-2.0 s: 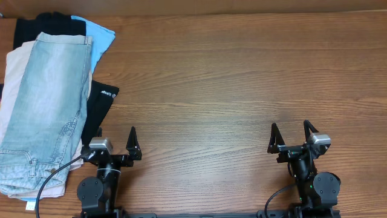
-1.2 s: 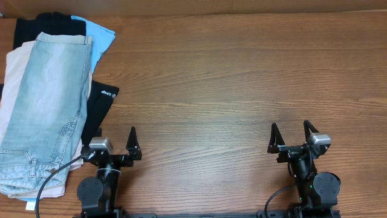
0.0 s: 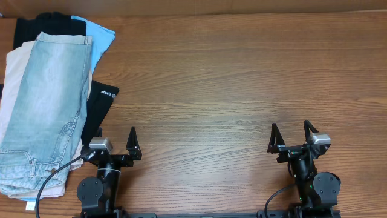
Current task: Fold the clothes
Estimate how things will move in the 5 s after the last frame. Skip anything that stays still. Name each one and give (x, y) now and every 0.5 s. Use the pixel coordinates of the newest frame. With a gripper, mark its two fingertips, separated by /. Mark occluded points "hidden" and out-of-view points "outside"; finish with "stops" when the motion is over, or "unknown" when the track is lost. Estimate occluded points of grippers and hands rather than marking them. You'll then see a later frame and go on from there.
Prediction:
robot's left gripper: (101, 129)/(133, 128) (101, 129)/(133, 128) (101, 129)/(133, 128) (101, 129)/(133, 128) (101, 129)/(132, 128) (103, 124)/(135, 126) (106, 126)/(137, 128) (102, 122)/(134, 123) (104, 100)/(135, 101) (104, 95)/(136, 97) (110, 96)/(140, 99)
robot's right gripper: (274, 124)/(304, 121) (274, 124)/(304, 121) (274, 124)/(304, 121) (274, 124)/(305, 122) (277, 122)/(308, 119) (278, 121)/(312, 114) (276, 123)/(310, 113) (273, 125)/(307, 113) (275, 121)/(310, 110) (269, 90)/(300, 80) (256, 67)/(283, 64)

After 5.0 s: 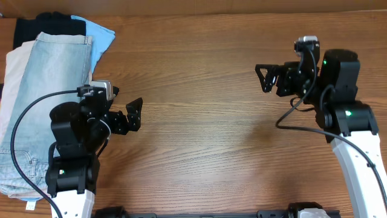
light blue denim shorts: (46, 113) (46, 113) (46, 113) (46, 113) (46, 113) (46, 113) (46, 113) (46, 113) (63, 107) (104, 94) (177, 85)
robot's left gripper: (110, 96)/(140, 99) (108, 65)/(137, 63) (74, 75)/(105, 67) (73, 98)/(93, 95) (63, 101)/(81, 98) (62, 97)/(80, 96) (69, 104)/(87, 102) (71, 105)/(86, 103) (78, 105)/(78, 105) (143, 72)/(143, 72) (221, 78)/(221, 78)
robot's right gripper: (256, 67)/(283, 64) (240, 67)/(264, 56) (236, 68)/(256, 60) (231, 72)/(249, 66) (231, 73)/(248, 68) (232, 75)/(249, 70) (233, 77)/(250, 72) (233, 77)/(251, 72) (233, 77)/(250, 73) (252, 75)/(269, 76) (291, 76)/(310, 85)

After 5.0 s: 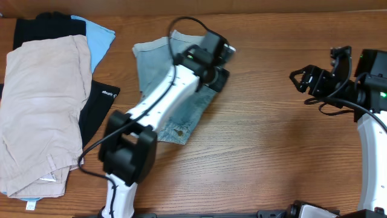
light blue denim shorts: (177, 85) (184, 85) (184, 85) (184, 85) (189, 85) (227, 88) (227, 88) (227, 88) (231, 86) (230, 86) (256, 86)
robot's left gripper: (221, 78)/(221, 78) (182, 17)/(213, 26) (128, 14)/(162, 17) (126, 18)/(160, 21) (124, 30)/(157, 33) (123, 30)/(156, 33) (123, 34)/(155, 36) (97, 46)/(128, 43) (98, 46)/(128, 43) (104, 47)/(133, 45) (159, 60)/(182, 68)
robot's right gripper: (291, 76)/(310, 85) (252, 83)/(272, 84) (196, 107)/(218, 98) (210, 101)/(230, 95) (226, 101)/(247, 100) (267, 97)/(289, 103) (207, 99)/(230, 94) (195, 125)/(215, 116) (213, 124)/(224, 120) (238, 101)/(239, 101) (319, 84)/(320, 84)

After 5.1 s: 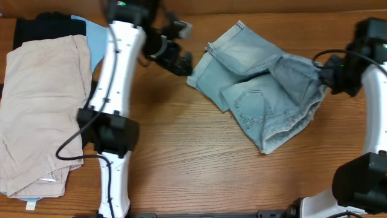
light blue denim shorts: (262, 85) (279, 86) (293, 87) (293, 87) (293, 87) (293, 87) (270, 89) (246, 91) stops
robot's left gripper: (176, 63)/(197, 73) (229, 83)/(247, 103) (213, 71)/(233, 84) (217, 86)/(230, 93) (219, 86)/(230, 91) (224, 90)/(224, 90) (153, 84)/(153, 84) (120, 71)/(139, 78) (115, 25)/(143, 37) (122, 8)/(154, 24) (143, 5)/(172, 22)
robot's right gripper: (327, 82)/(327, 83) (360, 77)/(361, 78) (367, 86)/(368, 87) (366, 87)/(367, 88) (366, 88)/(366, 88) (365, 89)/(365, 89) (342, 86)/(343, 87) (317, 78)/(318, 78) (317, 69)/(342, 85) (285, 81)/(310, 94) (247, 121)/(268, 130)

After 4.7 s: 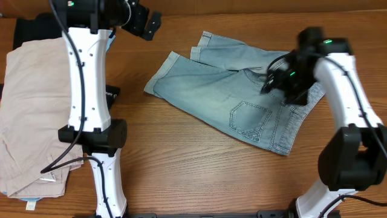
light blue denim shorts: (246, 92) (246, 93) (244, 96) (238, 107) (238, 107) (238, 107) (233, 106) (223, 102) (216, 101) stops
robot's left gripper: (131, 9)/(161, 24) (155, 2)/(183, 22) (168, 1)/(194, 21) (176, 23)/(197, 41) (193, 49)/(208, 64) (203, 60)/(203, 60) (197, 23)/(197, 23) (182, 29)/(182, 29) (178, 21)/(178, 21) (164, 16)/(191, 25) (162, 38)/(174, 41)
robot's right gripper: (261, 94)/(284, 103) (247, 130)/(268, 140) (238, 148)/(260, 156) (230, 148)/(253, 158) (258, 121)/(281, 133) (261, 122)/(285, 134) (261, 123)/(285, 135) (263, 123)/(287, 135) (263, 112)/(287, 123) (265, 91)/(289, 102) (266, 92)/(289, 103)

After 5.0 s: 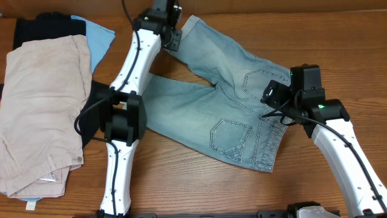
light blue denim shorts: (215, 101) (215, 101) (212, 101) (206, 101) (201, 102) (201, 102) (201, 101) (207, 98) (218, 92) (224, 88) (224, 88)
robot's left gripper: (162, 38)/(174, 41) (171, 41)/(171, 41) (171, 49)/(171, 49) (145, 64)/(145, 64) (136, 80)/(148, 82) (118, 39)/(147, 40) (103, 4)/(139, 5) outside outside (69, 21)/(115, 16) (107, 108)/(139, 94)
robot's right gripper: (266, 92)/(289, 103) (266, 93)/(289, 104) (266, 93)/(289, 104) (266, 93)/(289, 104) (263, 80)/(285, 91) (278, 74)/(294, 85) (275, 76)/(277, 77) (289, 49)/(289, 49) (296, 51)/(317, 66) (318, 70)/(347, 89) (323, 109)/(349, 138)

